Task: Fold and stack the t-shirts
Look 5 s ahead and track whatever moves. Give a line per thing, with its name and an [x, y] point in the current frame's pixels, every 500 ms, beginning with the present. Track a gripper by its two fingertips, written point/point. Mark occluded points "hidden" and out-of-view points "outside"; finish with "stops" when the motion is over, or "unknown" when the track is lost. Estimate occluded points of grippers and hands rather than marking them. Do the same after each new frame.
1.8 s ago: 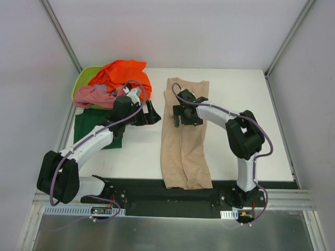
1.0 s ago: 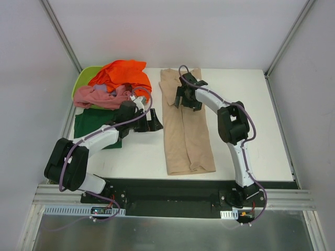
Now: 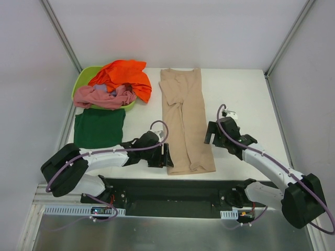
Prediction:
tan t-shirt: [186, 123] [185, 123] [185, 123] [185, 123] [185, 123] [185, 123] [185, 123] [185, 123] [183, 126] [182, 133] [182, 126]
robot's left gripper: [164, 166]/[173, 166] [167, 171]/[169, 171] [167, 171]/[167, 171] [166, 171]/[166, 171] [166, 171]/[166, 171] [165, 171]/[165, 171] [165, 171]/[165, 171] [165, 171]/[165, 171] [162, 173]/[162, 173] [157, 180]/[158, 180] [160, 152]/[161, 152]
robot's right gripper: [207, 138]/[224, 141] [209, 140]/[226, 144] [198, 162]/[213, 163] [200, 165]/[216, 163] [202, 173]/[218, 167] [200, 165]/[217, 161] [205, 167]/[222, 167] [208, 169]/[217, 170] [208, 174]/[208, 174] [201, 184]/[201, 184] [202, 162]/[202, 162]

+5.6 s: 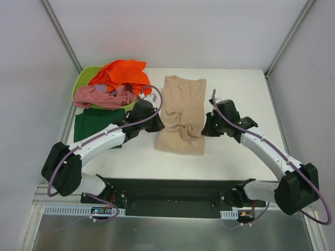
robot's left gripper: [164, 126]/[164, 126] [165, 114]/[165, 114] [166, 112]/[166, 112] [157, 113]/[171, 111] [151, 125]/[166, 122] [159, 139]/[172, 135] [159, 138]/[172, 135] [150, 135]/[164, 132] [151, 141]/[162, 137] [161, 141]/[162, 140] [161, 140]/[162, 140]
robot's right gripper: [203, 133]/[203, 133] [202, 118]/[202, 118] [201, 116]/[202, 116] [199, 113]/[209, 114] [190, 125]/[204, 125] [182, 118]/[196, 118] [187, 111]/[201, 113] [207, 107]/[223, 107] [202, 137]/[215, 140] [201, 139]/[214, 143] [200, 145]/[212, 149]

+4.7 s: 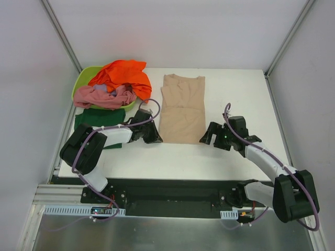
tan t-shirt: [183, 110] [183, 110] [183, 110] [180, 124] [176, 140] [172, 145] [172, 143] [174, 140] [177, 137] [181, 135] [184, 134]
robot's left gripper: [161, 141]/[162, 140] [161, 141]/[162, 140] [162, 141]/[162, 141] [152, 146]/[153, 146] [138, 144]/[139, 144] [134, 142]/[134, 142] [136, 135]/[137, 135] [146, 121]/[147, 121] [158, 110]/[158, 110] [170, 107]/[171, 107] [176, 108]/[176, 108]
robot's right gripper: [200, 141]/[214, 145] [200, 142]/[209, 146] [201, 141]/[202, 142] [196, 156]/[196, 156] [183, 173]/[183, 173] [176, 177]/[177, 177] [178, 169]/[178, 169] [189, 154]/[189, 154] [197, 144]/[197, 144] [205, 139]/[205, 139] [207, 138]/[207, 138]

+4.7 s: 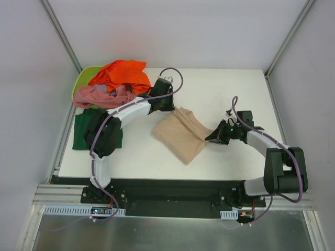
tan t-shirt: [182, 134] [185, 133] [185, 133] [185, 133] [189, 137] [192, 139] [192, 139] [192, 141] [193, 143] stops
robot's left gripper: [173, 108]/[173, 108] [168, 105]/[183, 105] [163, 102]/[179, 102] [176, 116]/[188, 114] [177, 120]/[189, 118] [169, 134]/[181, 131] [179, 121]/[191, 118] [177, 122]/[191, 119] [175, 120]/[188, 119] [181, 149]/[191, 151] [172, 156]/[183, 157]
robot's right gripper: [206, 139]/[206, 139] [207, 137]/[213, 143] [205, 134]/[218, 137] [194, 133]/[208, 135] [198, 129]/[212, 132] [202, 126]/[217, 128] [189, 138]/[199, 138] [185, 148]/[194, 150] [188, 150]/[199, 151] [196, 143]/[207, 148] [199, 146]/[210, 151]

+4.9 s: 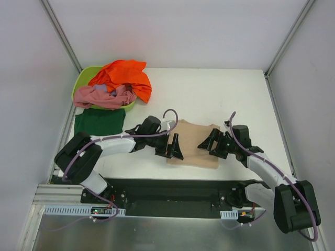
tan t-shirt: [193, 144] [193, 144] [194, 145] [195, 146] [196, 146] [170, 142] [147, 134] [127, 126] [113, 120] [105, 118] [103, 121]
robot's left gripper: [172, 157]/[183, 158] [159, 128]/[175, 129] [167, 138]/[180, 139] [171, 143]/[182, 145] [177, 144]/[178, 144] [153, 137]/[153, 138] [124, 123]/[125, 123] [110, 112]/[110, 113] [103, 105]/[104, 106] [97, 102]/[98, 103] [84, 114]/[85, 114]
robot's right gripper: [198, 146]/[209, 152] [221, 134]/[235, 140] [224, 141]/[240, 147] [224, 141]/[240, 147] [228, 140]/[244, 148] [228, 142]/[244, 149] stops

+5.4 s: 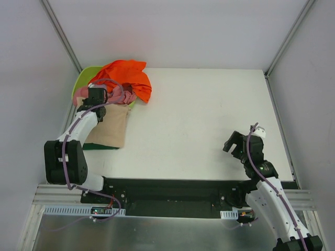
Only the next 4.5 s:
tan t-shirt: [102, 124] [101, 126] [101, 127] [101, 128] [102, 132] [102, 136] [100, 139] [100, 139] [102, 140] [103, 141]
folded dark green t-shirt: [98, 130] [98, 130] [98, 131] [99, 132] [100, 136] [99, 140] [98, 143] stops
robot's left gripper: [82, 119]/[83, 119] [78, 123]/[88, 125] [76, 111]/[96, 105] [100, 139]/[116, 130] [105, 145]/[119, 135] [101, 153]/[114, 140] [100, 147]/[113, 134] [101, 123]/[118, 115] [103, 123]/[119, 118] [104, 117]/[120, 112]

